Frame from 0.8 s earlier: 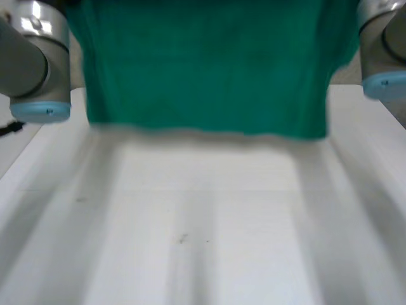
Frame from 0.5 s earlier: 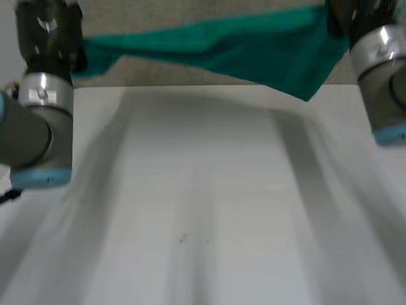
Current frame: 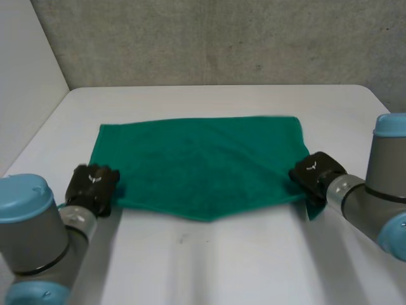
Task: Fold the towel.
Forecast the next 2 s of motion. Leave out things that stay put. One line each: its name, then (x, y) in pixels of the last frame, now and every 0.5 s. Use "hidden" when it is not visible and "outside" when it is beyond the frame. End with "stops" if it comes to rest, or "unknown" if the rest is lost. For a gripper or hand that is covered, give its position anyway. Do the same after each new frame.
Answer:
green towel: (202, 165) (207, 187) (205, 161) (204, 135) (203, 114)
robot's left hand: (92, 200) (83, 173) (106, 143) outside (92, 149)
robot's right hand: (325, 192) (349, 170) (318, 141) outside (321, 152)

